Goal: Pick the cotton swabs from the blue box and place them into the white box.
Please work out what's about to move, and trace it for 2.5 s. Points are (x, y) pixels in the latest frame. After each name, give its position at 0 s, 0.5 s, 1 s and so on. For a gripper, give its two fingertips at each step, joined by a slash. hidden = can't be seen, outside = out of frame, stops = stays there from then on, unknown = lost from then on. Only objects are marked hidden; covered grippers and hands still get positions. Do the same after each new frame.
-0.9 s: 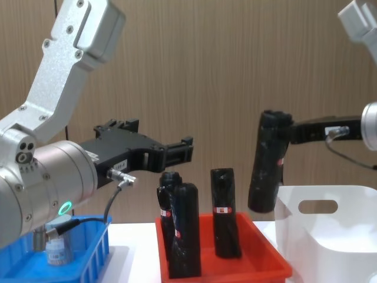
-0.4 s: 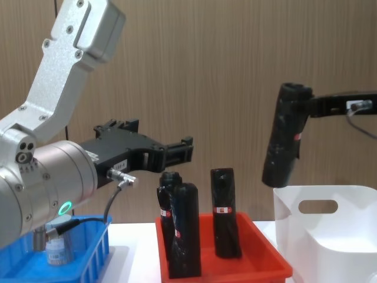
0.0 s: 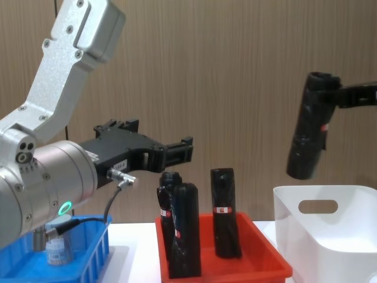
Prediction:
black plastic roll with red label: (313, 125) (342, 141) (356, 196) (334, 237) (369, 244) (370, 244)
right gripper: (322, 98)/(317, 95) (353, 115)/(346, 111) (361, 147)/(350, 144) (352, 162)/(342, 159) (352, 165)/(342, 161) (340, 169)/(331, 163)

